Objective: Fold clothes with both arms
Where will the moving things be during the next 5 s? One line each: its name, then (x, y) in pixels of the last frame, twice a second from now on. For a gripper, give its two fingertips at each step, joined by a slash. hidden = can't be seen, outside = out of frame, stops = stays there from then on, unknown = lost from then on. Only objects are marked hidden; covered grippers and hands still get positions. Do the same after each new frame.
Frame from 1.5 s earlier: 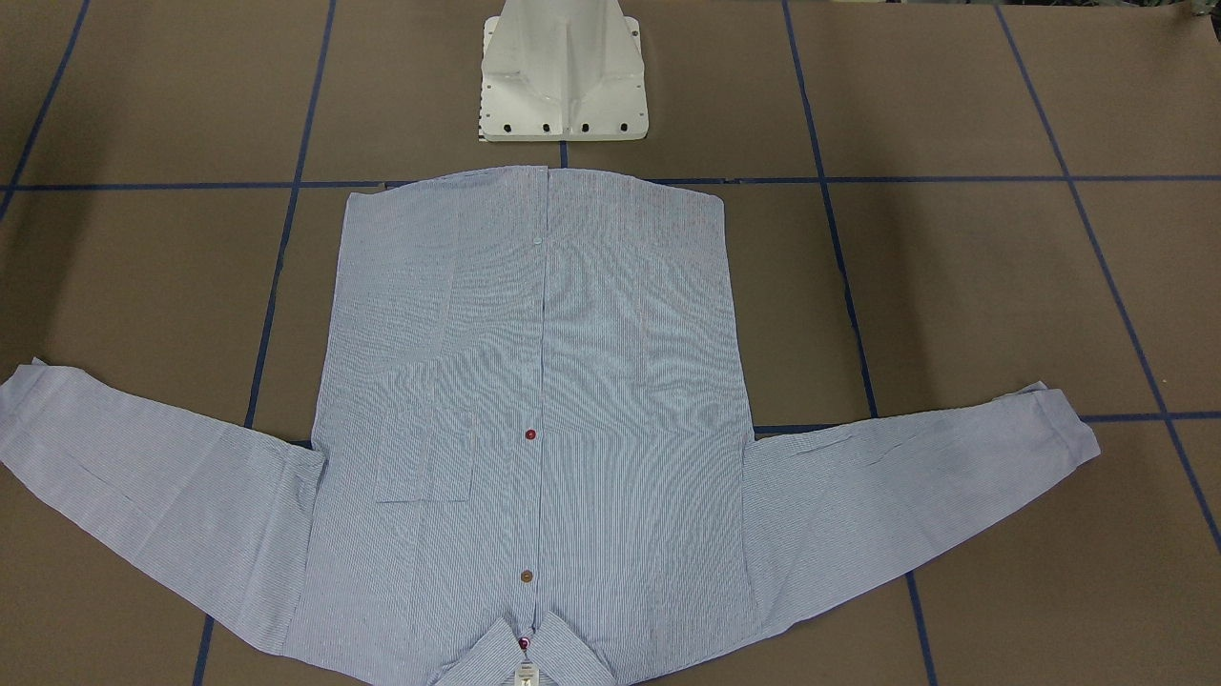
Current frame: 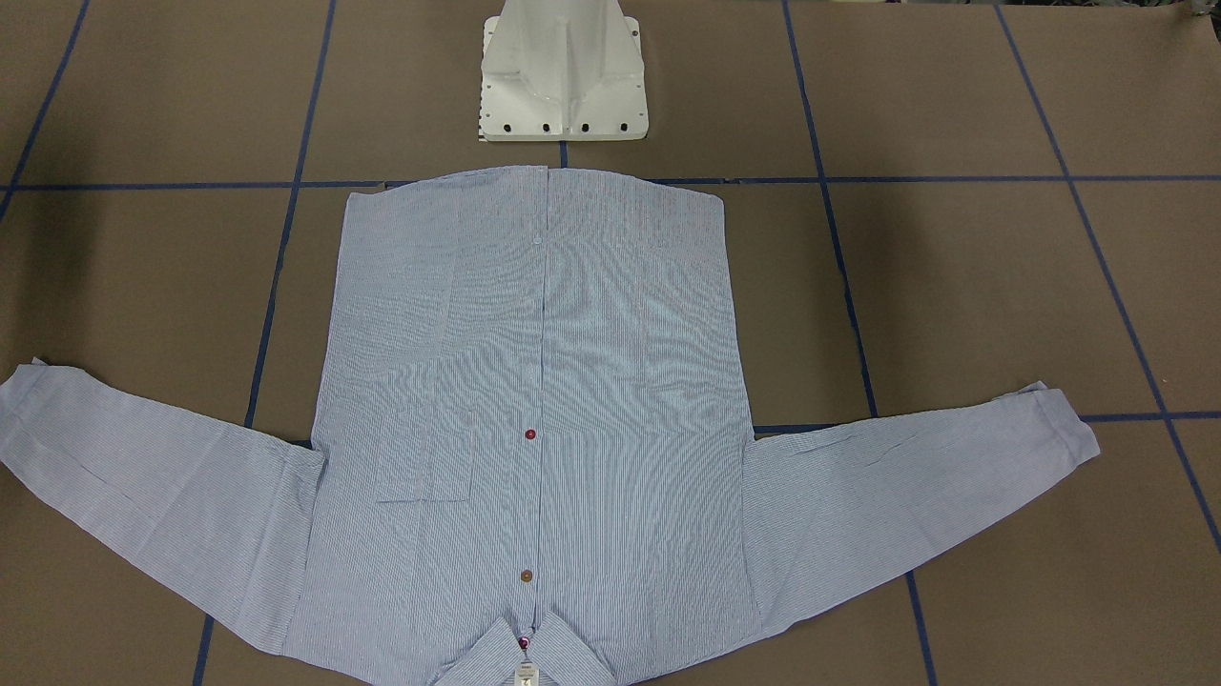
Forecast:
robot's right gripper: outside outside (27, 334)/outside (47, 364)/outside (52, 372)/outside (48, 369)/outside (40, 368)/outside (34, 369)/outside (36, 372)/(1, 372) stops

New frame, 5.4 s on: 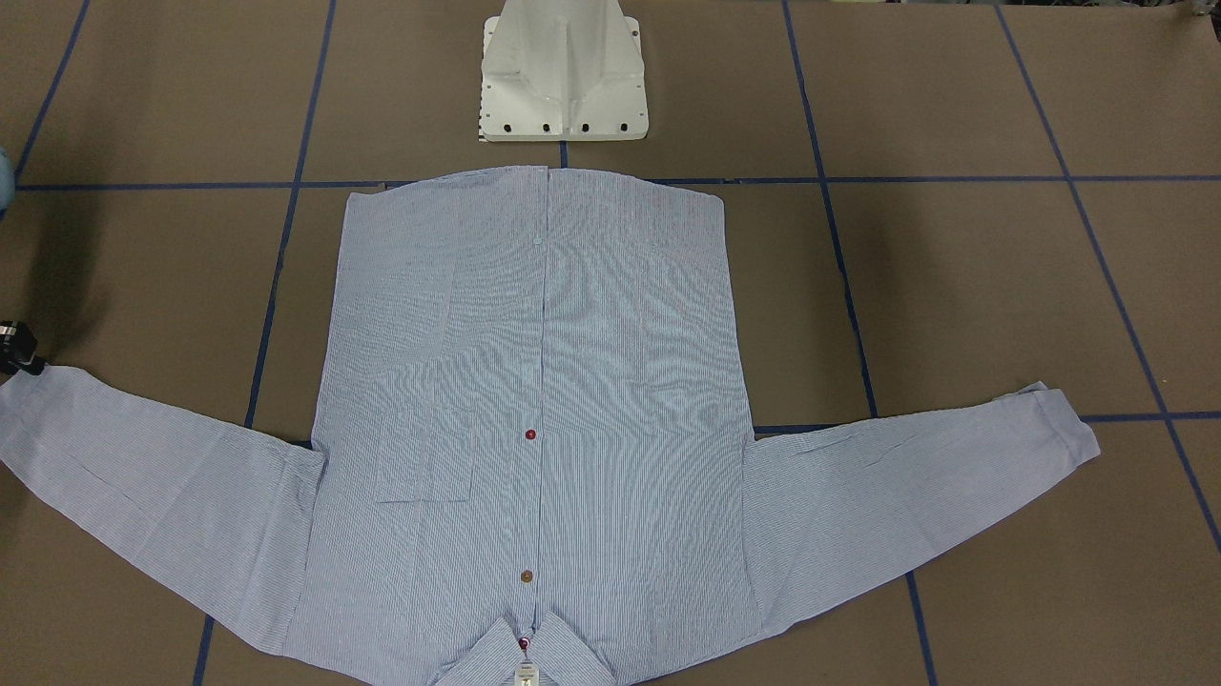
robot's right gripper: (41, 369)/(13, 369) (24, 367)/(15, 367) (28, 367)/(18, 367) (48, 369)/(10, 368) (39, 371)/(7, 370) (33, 372)/(8, 371) (38, 371)/(13, 369) (39, 370)/(16, 369) (11, 373)/(11, 373) (8, 375)/(8, 374) (35, 373)/(12, 372)

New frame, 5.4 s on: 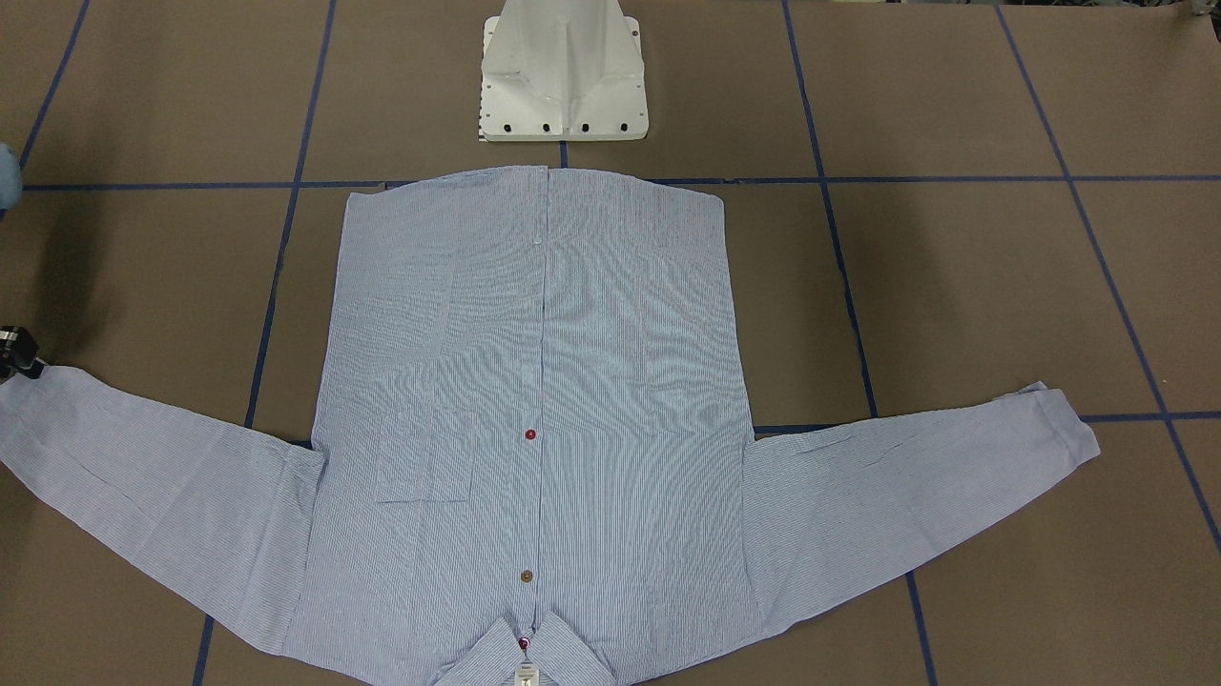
light blue striped shirt: (540, 452) (540, 452) (540, 452) (542, 451) (552, 450) (563, 448) (578, 448) stops
robot's right gripper: (37, 373)/(9, 372) (34, 373)/(10, 371) (17, 373)/(16, 373) (8, 377)/(8, 377) (53, 379)/(53, 379) (222, 343)/(221, 343) (399, 355)/(398, 355) (501, 404)/(500, 404) (539, 411)/(538, 411) (597, 407)/(596, 407) (613, 409)/(613, 409)

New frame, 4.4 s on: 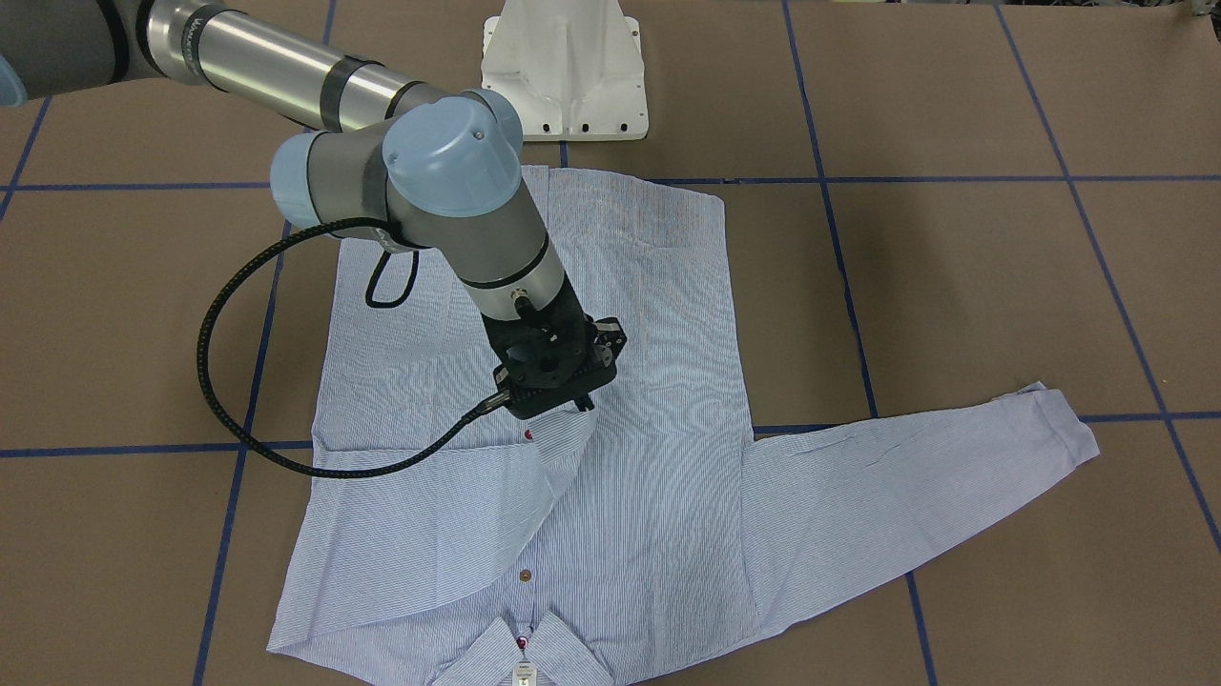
robot's left gripper: outside outside outside outside outside/(1183, 313) (1182, 362)/(1119, 354) (1112, 394)/(1062, 399) (1090, 408)/(1044, 415) (1084, 416)/(1049, 423) (1084, 418)/(1054, 425) (1082, 420)/(1060, 425)
robot's right gripper: (584, 407)/(583, 407) (611, 410)/(611, 411) (629, 414)/(628, 415) (694, 397)/(656, 416) (694, 359)/(619, 385) (513, 353)/(428, 367) (306, 326)/(207, 341) (199, 316)/(95, 336) stops

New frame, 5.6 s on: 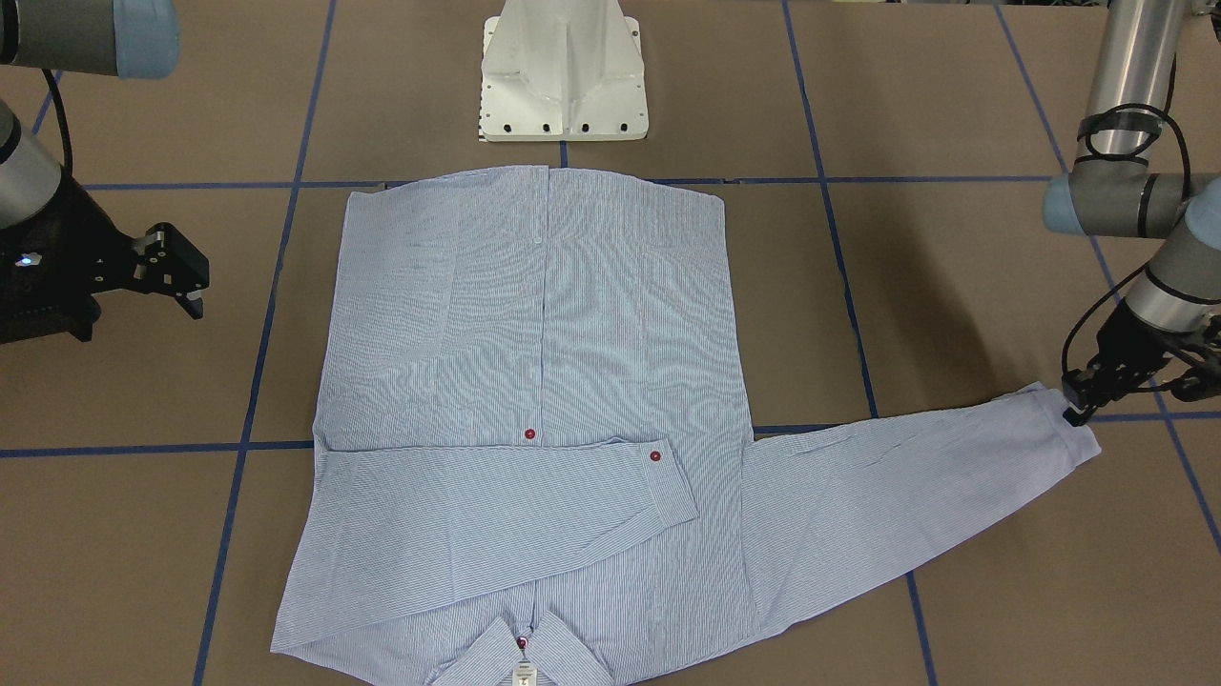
light blue striped shirt: (588, 448) (586, 448) (584, 448) (570, 446) (553, 443) (536, 441) stops
robot's left gripper: (1074, 422)/(1066, 424) (1063, 423)/(1063, 423) (1024, 427)/(1024, 427) (920, 437)/(920, 437) (700, 418)/(699, 418) (599, 409)/(598, 409) (564, 399)/(563, 399) (536, 400)/(536, 400) (520, 409)/(520, 409) (504, 409)/(504, 409) (492, 412)/(492, 412)
robot's right gripper: (196, 312)/(93, 333) (195, 311)/(92, 332) (168, 299)/(67, 317) (90, 290)/outside (53, 285)/outside (46, 284)/outside (44, 285)/outside stops

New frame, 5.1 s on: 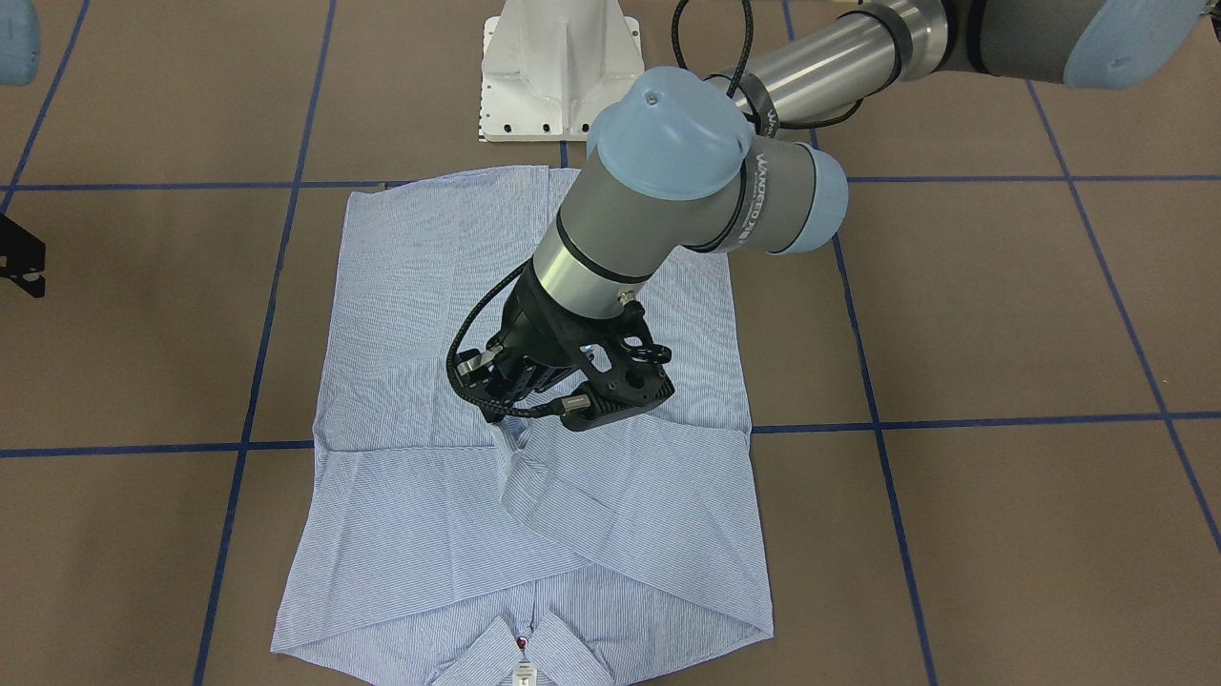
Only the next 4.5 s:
robot's left gripper: (489, 413)/(489, 413) (459, 417)/(459, 417) (425, 417)/(425, 417) (410, 409)/(409, 409) (404, 405)/(402, 405) (453, 379)/(389, 376) (576, 311)/(506, 301) (695, 240)/(627, 223) (715, 217)/(647, 198) (715, 215)/(648, 196)
robot's right gripper: (37, 289)/outside (37, 291)/outside (37, 291)/outside (37, 291)/outside (37, 291)/outside (62, 281)/outside (139, 256)/(53, 268) (261, 226)/(193, 231) (344, 201)/(284, 204) (369, 193)/(310, 196)

